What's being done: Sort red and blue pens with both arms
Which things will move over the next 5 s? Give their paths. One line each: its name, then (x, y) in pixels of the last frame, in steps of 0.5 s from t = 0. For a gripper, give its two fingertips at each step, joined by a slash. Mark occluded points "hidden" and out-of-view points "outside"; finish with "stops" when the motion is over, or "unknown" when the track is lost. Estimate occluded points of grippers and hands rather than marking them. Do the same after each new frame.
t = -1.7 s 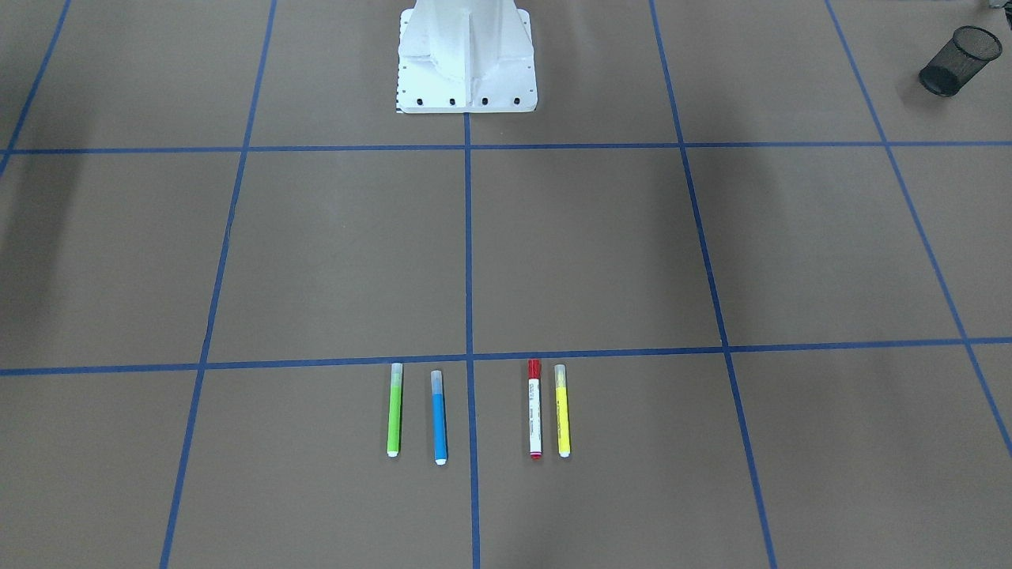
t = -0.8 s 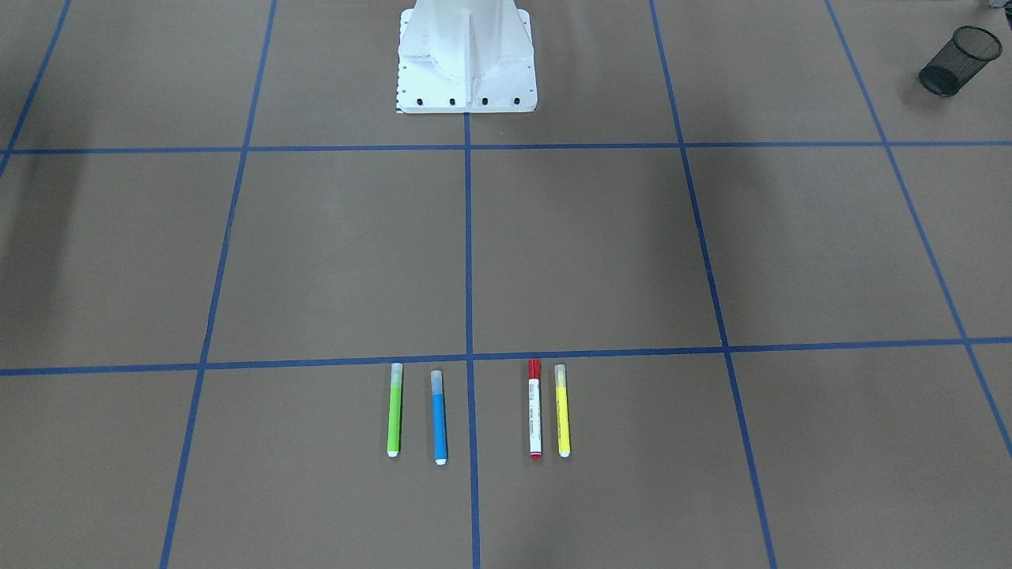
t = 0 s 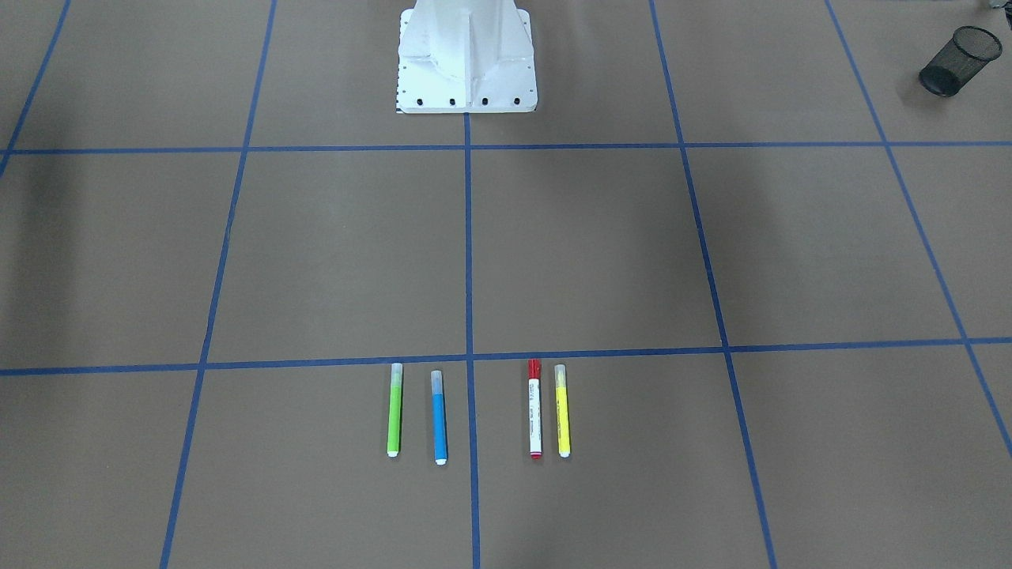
right gripper: outside outside (664, 330)/(738, 367) (615, 338)/(689, 363) (548, 347)/(622, 358) (513, 357)/(580, 359) (510, 365)/(563, 365) (515, 367)/(555, 367) (522, 367)/(548, 367) stops

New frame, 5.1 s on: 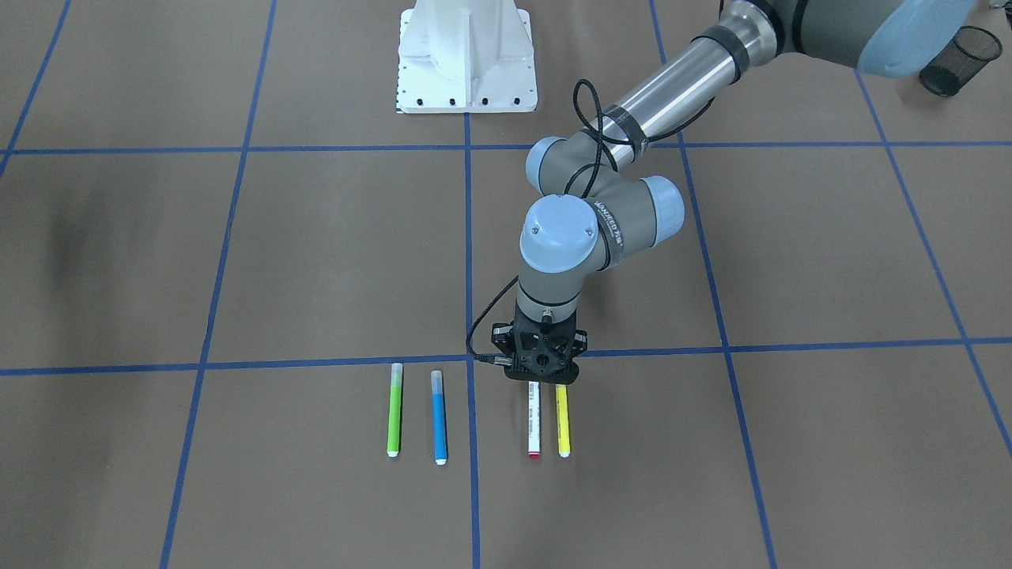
red and white marker pen: (533, 409) (540, 406) (546, 403) (576, 390) (713, 334) (849, 278) hidden hidden hidden hidden hidden
right gripper: (527, 365)/(541, 365) (534, 361)/(548, 362) (541, 357)/(555, 358) (570, 343)/(585, 345) (701, 284)/(719, 286) (832, 225)/(853, 227) outside outside outside outside outside

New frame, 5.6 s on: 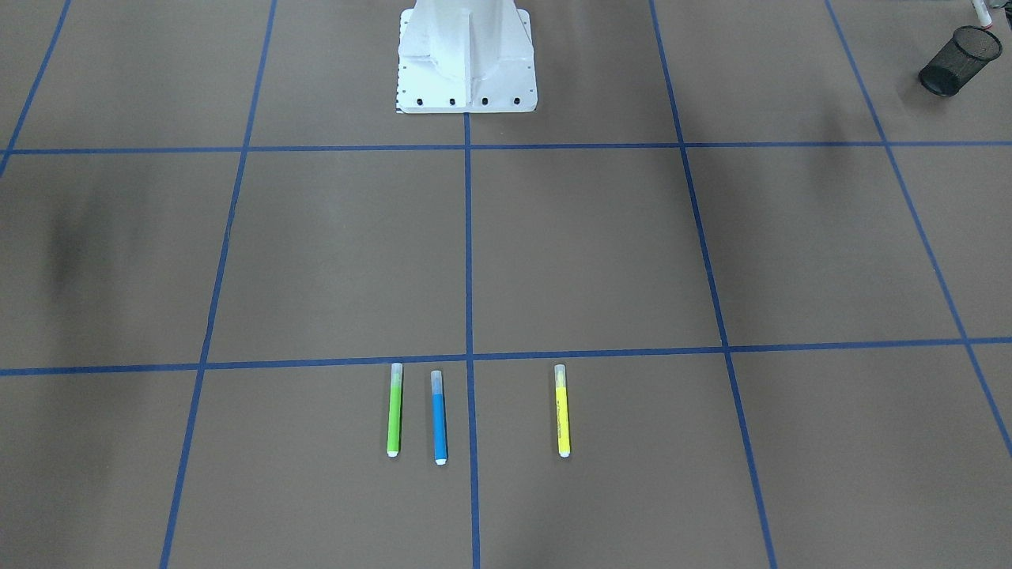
red and white marker pen: (979, 3) (976, 13) (974, 23) (969, 35) (963, 48) stops
left gripper: outside outside outside outside outside outside outside outside outside (83, 355)/(159, 347) (256, 384)/(327, 384)

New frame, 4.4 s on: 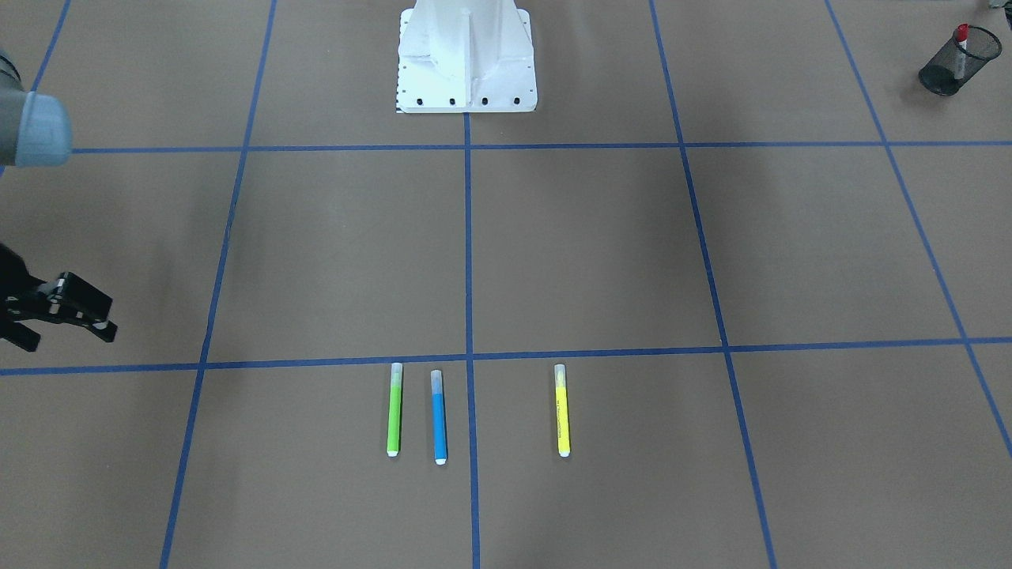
left gripper: (35, 346)/(112, 337) (225, 380)/(297, 379) (295, 383)/(363, 383) (346, 381)/(411, 381) (398, 380)/(458, 380) (413, 378)/(465, 378) (419, 378)/(458, 378) (426, 378)/(450, 378) (432, 378)/(446, 378) (435, 379)/(450, 379) (439, 380)/(454, 380)

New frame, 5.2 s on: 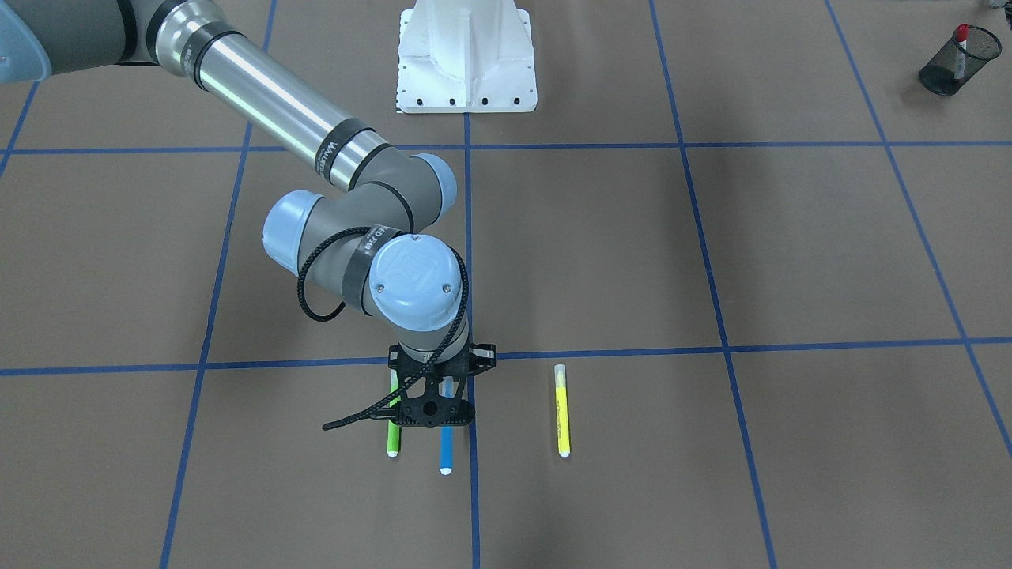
blue marker pen: (448, 424) (347, 387) hidden hidden hidden hidden hidden hidden hidden hidden hidden
left gripper: (441, 381)/(455, 381) (342, 339)/(357, 339) outside outside outside outside outside outside outside outside outside

